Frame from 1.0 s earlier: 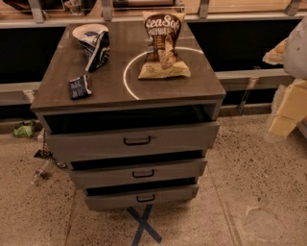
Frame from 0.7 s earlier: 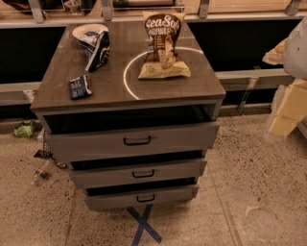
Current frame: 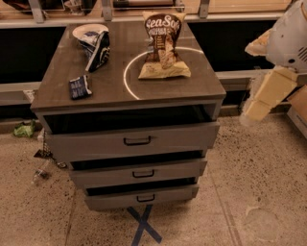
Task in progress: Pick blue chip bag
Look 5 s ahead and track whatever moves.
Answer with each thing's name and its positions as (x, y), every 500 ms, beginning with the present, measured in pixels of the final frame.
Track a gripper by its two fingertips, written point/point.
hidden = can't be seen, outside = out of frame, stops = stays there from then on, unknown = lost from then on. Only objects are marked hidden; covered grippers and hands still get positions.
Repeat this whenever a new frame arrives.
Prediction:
robot gripper: (245, 122)/(247, 49) (203, 110)/(210, 48) (161, 109)/(184, 60) (159, 103)/(185, 55) (156, 97)/(186, 49) (138, 88)/(171, 48) (119, 79)/(156, 46) (107, 71)/(146, 45) (106, 68)/(146, 43) (98, 62)/(138, 41) (90, 59)/(129, 40)

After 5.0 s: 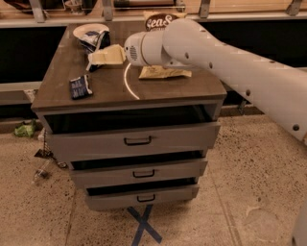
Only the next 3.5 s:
blue chip bag: (95, 49) (95, 49) (95, 49) (95, 49) (95, 49) (94, 47) (95, 41) (89, 38)
robot gripper: (90, 59)/(129, 40) (87, 56)/(123, 39) (83, 54)/(117, 38) (79, 50)/(110, 36) (78, 49)/(103, 35) (83, 46)/(91, 40) (87, 40)/(91, 37) (82, 36)/(86, 33)

